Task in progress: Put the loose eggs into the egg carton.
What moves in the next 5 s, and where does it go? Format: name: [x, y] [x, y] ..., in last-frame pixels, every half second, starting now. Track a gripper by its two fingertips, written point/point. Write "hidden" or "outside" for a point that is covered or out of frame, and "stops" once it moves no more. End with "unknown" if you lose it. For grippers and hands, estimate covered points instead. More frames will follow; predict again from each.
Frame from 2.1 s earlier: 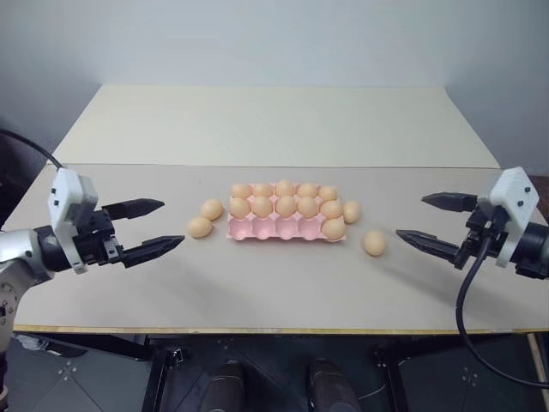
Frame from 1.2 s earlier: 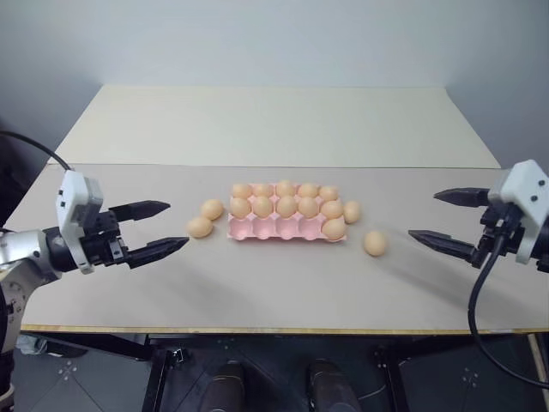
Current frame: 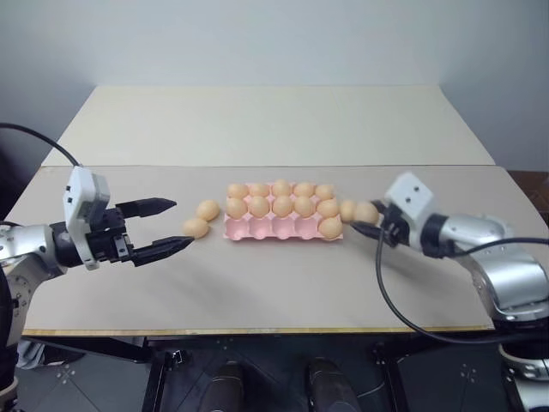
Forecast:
brown egg: [365, 215] [336, 207] [321, 216] [306, 225] [305, 225] [304, 225] [304, 225] [297, 224] [300, 225] stops
brown egg: [348, 210] [348, 210] [348, 210] [348, 210] [347, 209] [347, 209] [347, 209] [341, 178] [285, 211] [276, 224] [277, 226]
left gripper: [178, 203]/[195, 238] [170, 204]/[188, 238] [160, 205]/[179, 238] [151, 207]/[170, 238] [157, 201]/[176, 233] [160, 200]/[179, 233] [158, 203]/[178, 237] [161, 197]/[180, 230] [162, 203]/[181, 236] [152, 206]/[171, 238] [147, 209]/[167, 239]
right gripper: [368, 202]/[349, 223] [369, 191]/[348, 217] [393, 197]/[370, 227] [416, 203]/[391, 237] [381, 201]/[361, 229] [354, 198]/[339, 219] [353, 199]/[339, 217] [348, 169]/[331, 190] [292, 202]/[278, 221] [321, 208]/[303, 231] [379, 204]/[357, 237]

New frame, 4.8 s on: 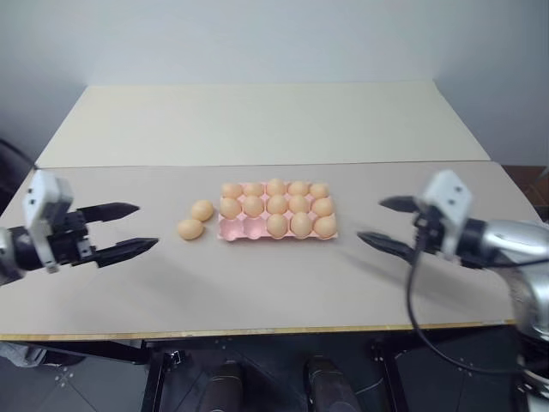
brown egg: [190, 228] [192, 228] [194, 228] [196, 227] [218, 219] [241, 210] [252, 218] [256, 226] stops
left gripper: [140, 208]/[160, 239] [157, 210]/[178, 237] [175, 213]/[196, 235] [192, 215]/[214, 235] [216, 208]/[236, 228] [240, 200]/[258, 221] [251, 198]/[261, 220] [214, 177]/[231, 207] [146, 198]/[170, 228] [169, 191]/[194, 212] [200, 198]/[218, 216]
right gripper: [378, 203]/[356, 233] [379, 207]/[358, 241] [380, 212]/[361, 249] [383, 213]/[365, 253] [384, 208]/[365, 249] [385, 204]/[365, 244] [387, 201]/[365, 241] [389, 198]/[367, 238] [388, 194]/[368, 232] [383, 189]/[363, 227] [378, 189]/[356, 228]

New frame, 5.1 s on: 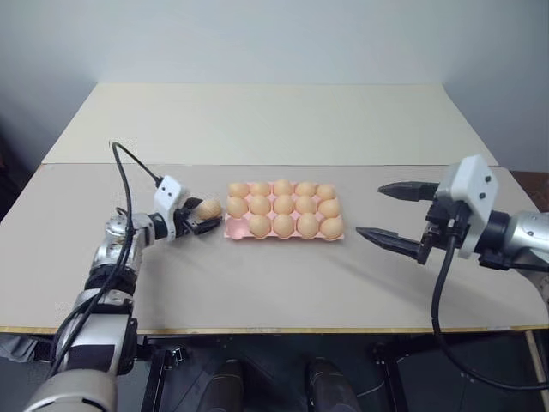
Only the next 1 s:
brown egg: [209, 209] [220, 210] [233, 211]
left gripper: [205, 201]/[222, 218] [219, 202]/[234, 218] [234, 203]/[247, 221]

